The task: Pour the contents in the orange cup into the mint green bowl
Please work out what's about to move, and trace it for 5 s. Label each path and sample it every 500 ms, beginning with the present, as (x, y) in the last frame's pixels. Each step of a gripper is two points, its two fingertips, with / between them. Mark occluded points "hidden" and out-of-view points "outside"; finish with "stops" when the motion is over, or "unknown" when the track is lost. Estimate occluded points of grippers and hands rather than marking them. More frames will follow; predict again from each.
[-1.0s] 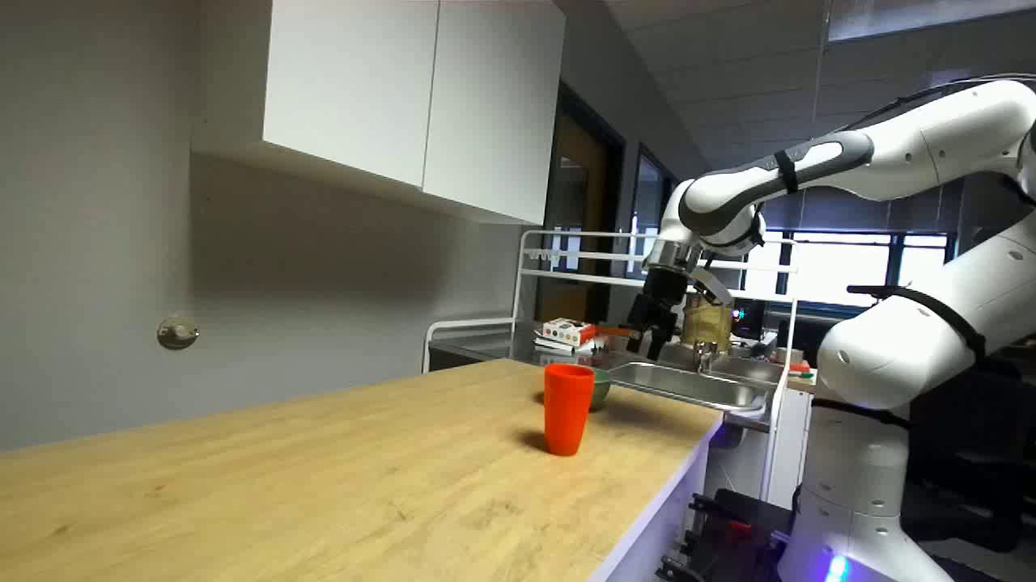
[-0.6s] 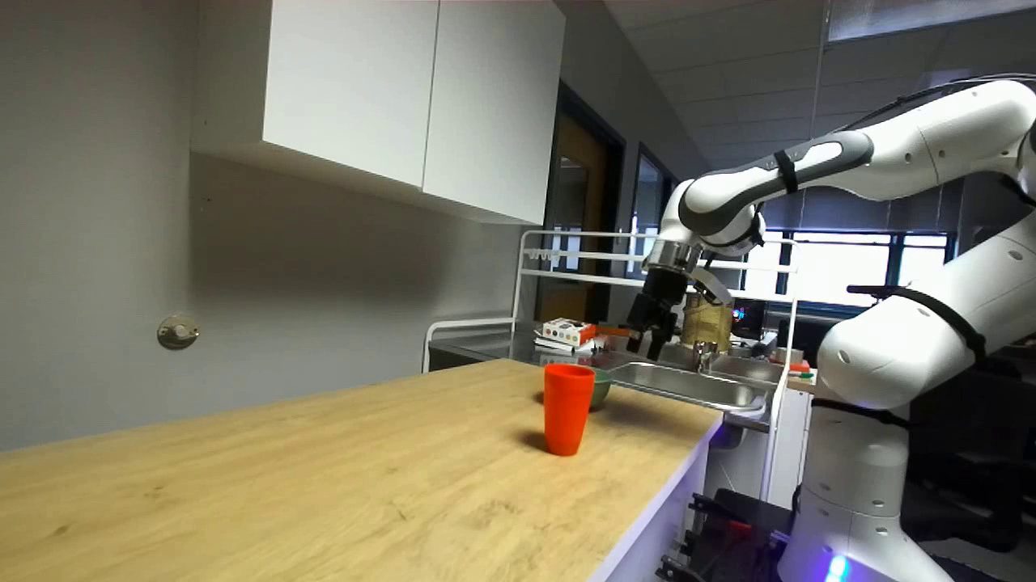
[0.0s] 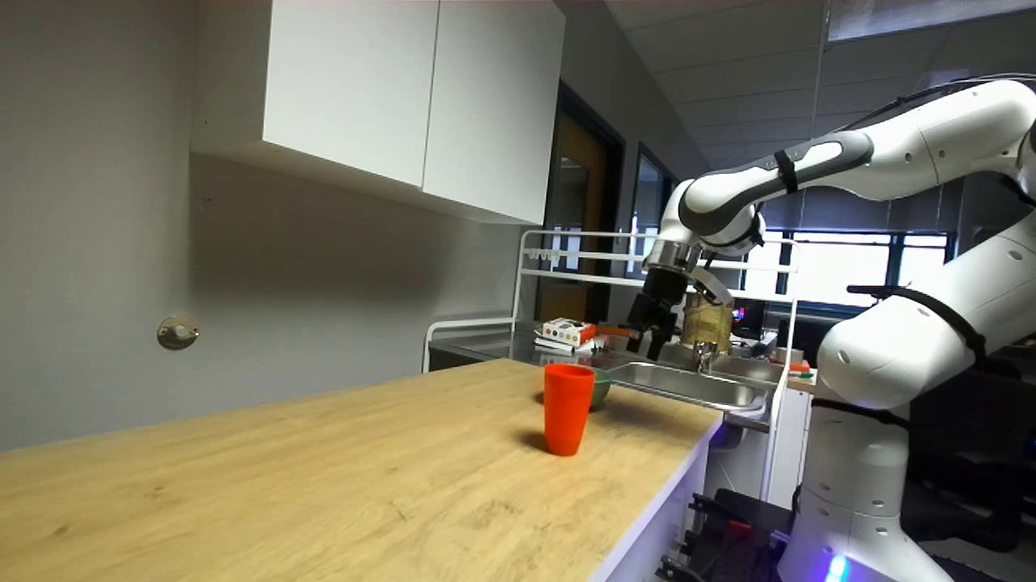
orange cup: (567, 407) (567, 407) (567, 407) (562, 407) (557, 407) (549, 404) (552, 404) (548, 405) (541, 405) (553, 372) (572, 328)
gripper: (651, 360)/(632, 352) (642, 355)/(624, 348) (620, 348)/(604, 344) (601, 353)/(591, 358) (580, 372)/(574, 385) (562, 379)/(558, 396) (554, 400)/(550, 420) (541, 408)/(537, 423) (534, 405)/(533, 407) (539, 365)/(539, 365) (570, 318)/(570, 318)

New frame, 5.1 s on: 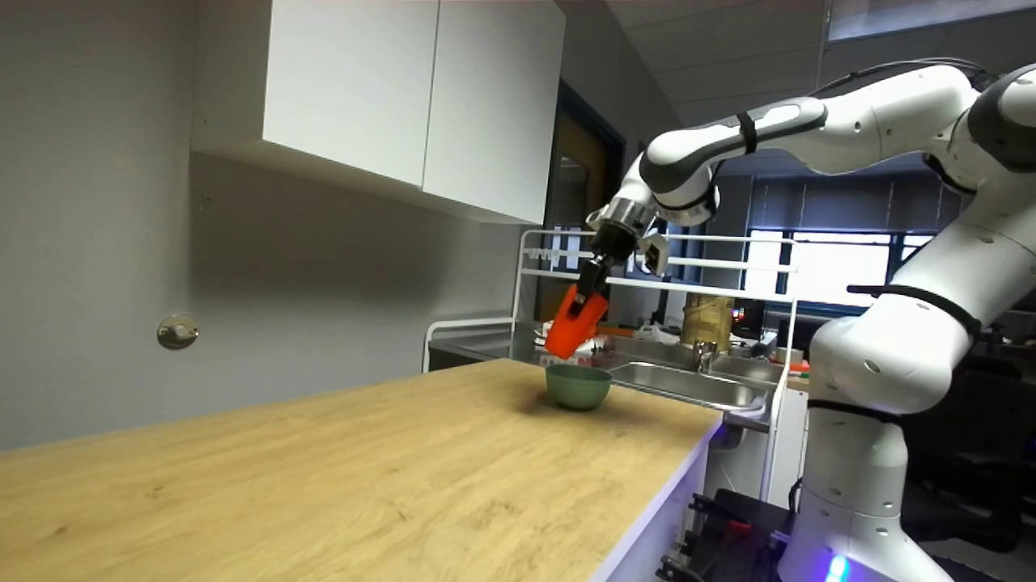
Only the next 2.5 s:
orange cup: (575, 322) (572, 320) (562, 320) (556, 323) (550, 325) (543, 317)
gripper: (573, 316)/(572, 315) (575, 314)/(576, 313) (569, 311)/(570, 310) (575, 309)/(576, 308) (558, 312)/(559, 310) (550, 304)/(551, 303)

